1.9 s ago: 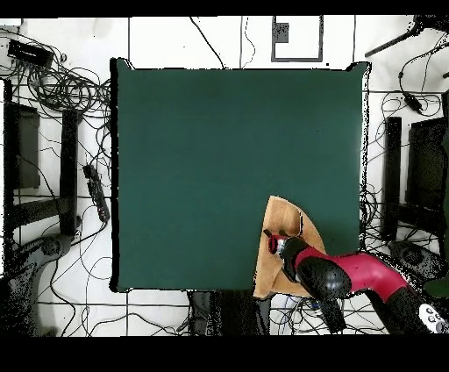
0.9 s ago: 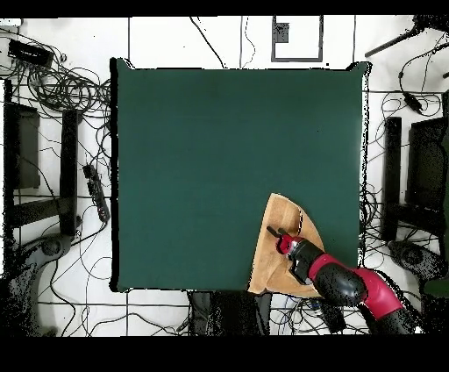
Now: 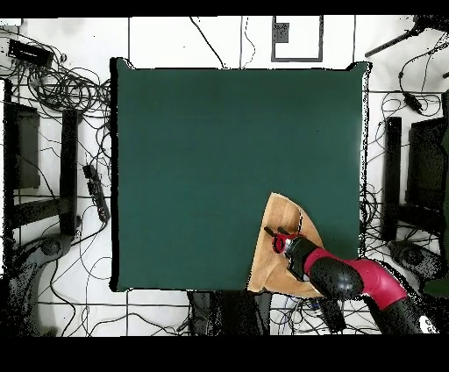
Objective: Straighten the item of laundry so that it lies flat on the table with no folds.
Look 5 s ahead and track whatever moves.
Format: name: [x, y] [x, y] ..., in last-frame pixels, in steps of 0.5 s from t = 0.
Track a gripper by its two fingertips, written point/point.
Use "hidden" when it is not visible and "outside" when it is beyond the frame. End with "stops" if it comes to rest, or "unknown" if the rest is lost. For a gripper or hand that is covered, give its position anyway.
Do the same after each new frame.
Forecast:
tan towel: [286, 252] [285, 252] [285, 251] [283, 250] [262, 217] [243, 187] [239, 181] [239, 181] [241, 183] [251, 186] [265, 183]
gripper: [268, 227]/[277, 228] [277, 227]/[277, 227] [277, 227]/[277, 227] [275, 224]/[275, 224] [233, 168]/[233, 168] [212, 155]/[214, 155] [204, 157]/[215, 155] [204, 157]/[216, 155] [213, 162]/[226, 159] [231, 165]/[244, 162] [257, 156]/[269, 157]

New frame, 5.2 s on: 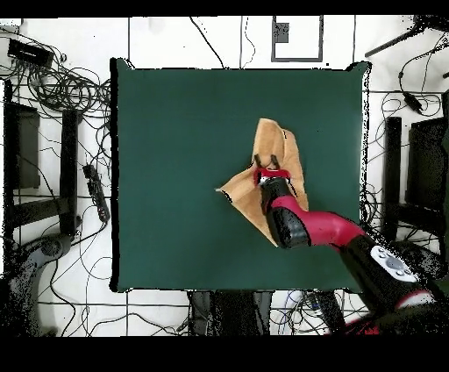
tan towel: [271, 183] [274, 183] [268, 181] [259, 180] [254, 180] stops
gripper: [260, 155]/[271, 156] [269, 149]/[277, 153] [261, 147]/[267, 151] [243, 145]/[250, 149] [235, 145]/[242, 148] [235, 145]/[242, 149] [230, 145]/[238, 148] [228, 145]/[237, 148] [227, 145]/[236, 148] [227, 145]/[237, 148] [229, 150]/[239, 154]

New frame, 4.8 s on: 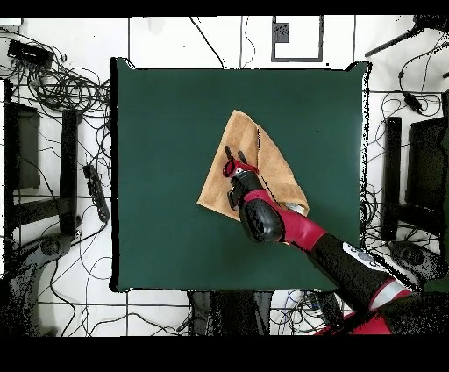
gripper: [229, 147]/[238, 151] [229, 152]/[238, 156] [226, 156]/[236, 160] [220, 162]/[229, 165] [222, 166]/[232, 168] [227, 170]/[237, 173] [238, 166]/[249, 168] [246, 162]/[257, 163] [247, 160]/[258, 162] [247, 159]/[257, 161] [237, 155]/[247, 157]

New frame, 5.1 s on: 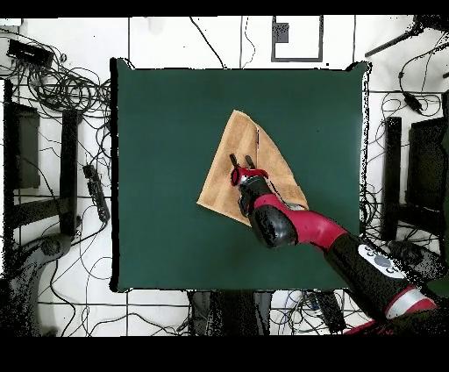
gripper: [235, 155]/[246, 156] [227, 156]/[238, 157] [230, 160]/[241, 160] [233, 160]/[244, 159] [258, 156]/[268, 157] [261, 152]/[271, 154] [256, 152]/[267, 154] [244, 156]/[254, 157] [236, 155]/[246, 156] stops

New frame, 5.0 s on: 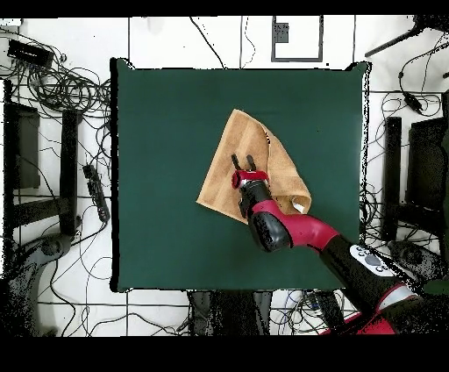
tan towel: [253, 178] [254, 178] [254, 178] [254, 178] [254, 178] [255, 178] [256, 177] [259, 175] [266, 174] stops
gripper: [236, 155]/[247, 156] [237, 156]/[248, 156] [242, 158]/[253, 158] [252, 160]/[263, 160] [253, 160]/[264, 160] [252, 161]/[264, 159] [253, 162]/[265, 159] [260, 159]/[272, 155] [277, 158]/[289, 153] [291, 160]/[303, 155] [298, 160]/[310, 154]

